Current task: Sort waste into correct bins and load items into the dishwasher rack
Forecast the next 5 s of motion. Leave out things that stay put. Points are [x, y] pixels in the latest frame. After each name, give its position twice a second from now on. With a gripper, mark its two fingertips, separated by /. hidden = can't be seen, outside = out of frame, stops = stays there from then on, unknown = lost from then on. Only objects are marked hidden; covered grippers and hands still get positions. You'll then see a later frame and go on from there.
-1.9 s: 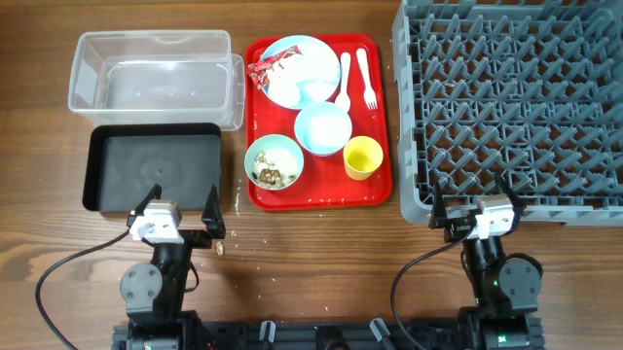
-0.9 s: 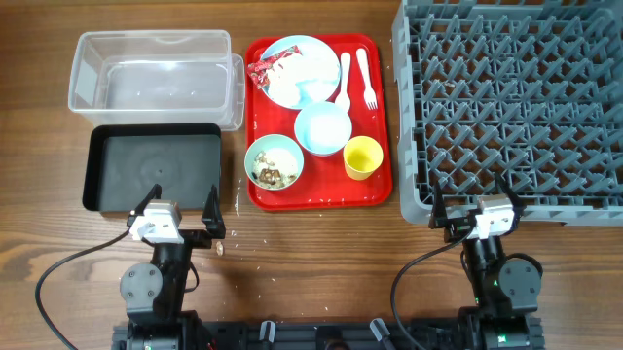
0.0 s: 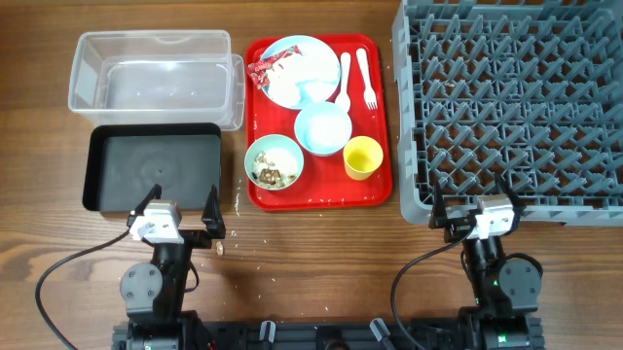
robot's left gripper: [161, 185]/[213, 186] [161, 185]/[213, 186] [150, 172]/[207, 177] [128, 169]/[194, 177] [85, 142]/[167, 152] [106, 33]/[176, 39] [199, 10]/[254, 16] [267, 40]/[313, 48] [265, 34]/[311, 36] [273, 61]/[314, 62] [284, 76]/[305, 76]
robot's right gripper: [438, 181]/[493, 173] [437, 181]/[492, 173] [446, 173]/[507, 163] [475, 177]/[551, 168] [482, 134]/[576, 115] [447, 83]/[519, 46] [427, 101]/[483, 74] [417, 111]/[467, 95] [415, 113]/[464, 99] [414, 116]/[463, 102] [414, 118]/[463, 104]

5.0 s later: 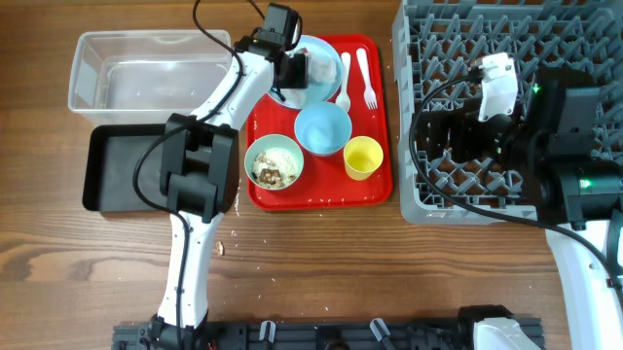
crumpled white napkin: [305, 78] [305, 78] [271, 52] [196, 29] [165, 74] [164, 87] stops
red snack wrapper: [283, 65] hidden hidden [287, 72] [287, 72] [287, 72] [287, 72] [288, 71] [267, 62] [211, 43] [185, 75]
robot's left gripper: [284, 76]/[305, 76] [297, 76]/[297, 76] [279, 29]/[279, 29] [167, 43]/[170, 41] [160, 63]/[200, 43] [277, 34]/[315, 53] [284, 55]/[316, 77] [290, 66]/[312, 81] [294, 75]/[294, 75] [218, 23]/[218, 23] [175, 77]/[214, 68]

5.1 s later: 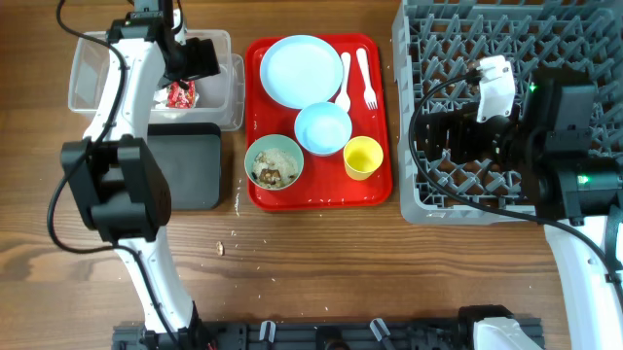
green bowl: [274, 162] [274, 162] [274, 162] [274, 157] [268, 163] [197, 156] [180, 141] [163, 127] [152, 125] [165, 126] [184, 122]
rice and food scraps: [274, 168] [274, 168] [274, 167] [274, 163] [267, 168] [196, 159] [181, 166] [166, 172] [162, 175] stops
robot's left gripper: [180, 77]/[218, 67] [253, 116]/[293, 114] [285, 155]/[313, 162] [304, 167]/[304, 167] [296, 168]/[296, 168] [222, 143]/[222, 142] [176, 137]/[176, 137] [151, 116]/[151, 116] [137, 112]/[137, 112] [154, 112]/[154, 112] [176, 109]/[176, 109]

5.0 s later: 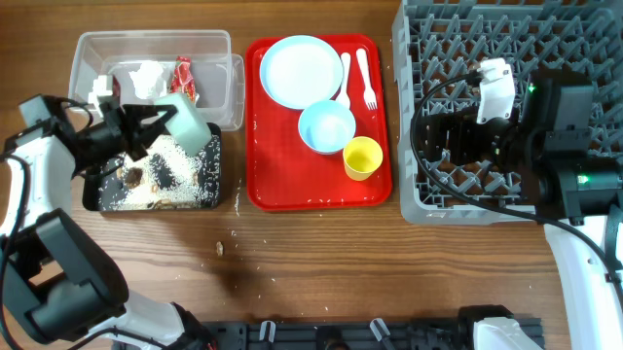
green bowl: [184, 122] [272, 160] [284, 173] [286, 168] stops
yellow cup: [363, 157] [363, 157] [363, 157] [363, 157] [364, 158] [361, 138] [350, 118] [342, 111] [340, 111] [351, 115] [421, 136]
robot's left gripper: [176, 109]/[176, 109] [286, 153]/[286, 153] [302, 170]/[318, 171] [316, 126]/[343, 129] [343, 151]/[360, 156] [355, 151]/[355, 151] [326, 109]/[326, 109] [331, 113]/[331, 113] [331, 113]/[331, 113] [330, 116]/[332, 110] [300, 118]/[314, 113]
robot's right gripper: [413, 123]/[461, 113] [412, 122]/[458, 113] [410, 120]/[456, 115] [410, 120]/[455, 116] [410, 120]/[455, 116] [409, 119]/[454, 117] [375, 108]/[399, 94] [353, 121]/[359, 100] [336, 123]/[343, 106] [345, 118]/[354, 105] [413, 137]/[439, 142]

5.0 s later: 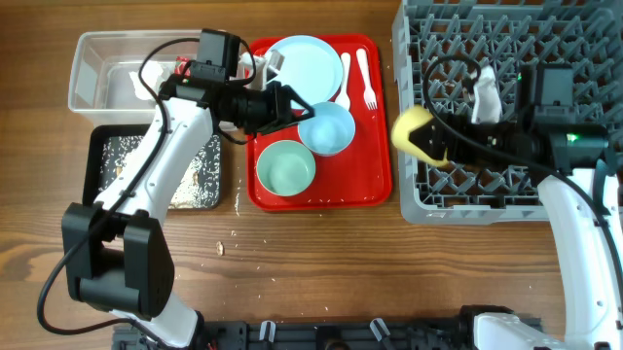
yellow cup: [421, 136] [452, 170] [439, 186] stops
light blue bowl: [327, 128] [327, 128] [327, 128] [327, 128] [327, 128] [327, 128] [388, 118] [449, 108] [474, 102] [477, 99] [479, 95]
robot's left gripper: [300, 118]/[314, 113] [262, 121]/[281, 115] [261, 121]/[280, 115] [260, 121]/[279, 115] [234, 114]/[256, 106] [206, 119]/[246, 100] stops
robot's right gripper: [413, 137]/[439, 142] [440, 166]/[471, 179] [431, 171]/[471, 186] [408, 104]/[447, 114] [351, 121]/[374, 124] [353, 131]/[357, 131] [364, 131]/[364, 131] [509, 104]/[510, 104] [523, 111]/[523, 111] [516, 62]/[517, 62] [487, 91]/[487, 91]

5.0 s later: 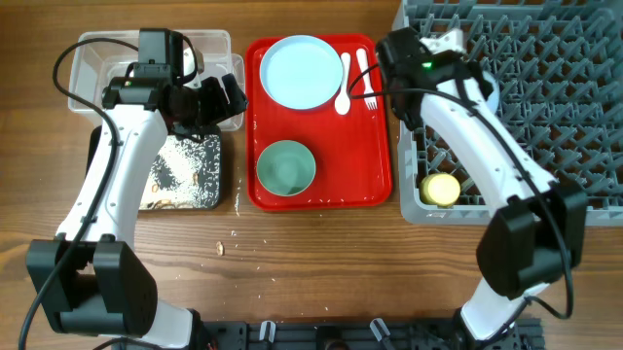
green bowl: [286, 168] [286, 168] [286, 168] [286, 168] [286, 168] [286, 168] [286, 168] [286, 168] [287, 167] [296, 162] [301, 158]
light blue bowl: [479, 95] [478, 107] [481, 106] [471, 106] [460, 110] [453, 117] [434, 133] hidden [433, 140] stops
robot's right gripper: [487, 91]/[487, 91] [489, 106]/[489, 106] [491, 102]/[491, 102] [489, 102]/[489, 101] [465, 113]/[471, 108] [448, 127]/[459, 118] [417, 130]/[452, 102] [294, 121]/[332, 109] [311, 162]/[327, 164] [315, 167]/[316, 167] [377, 101]/[378, 101]

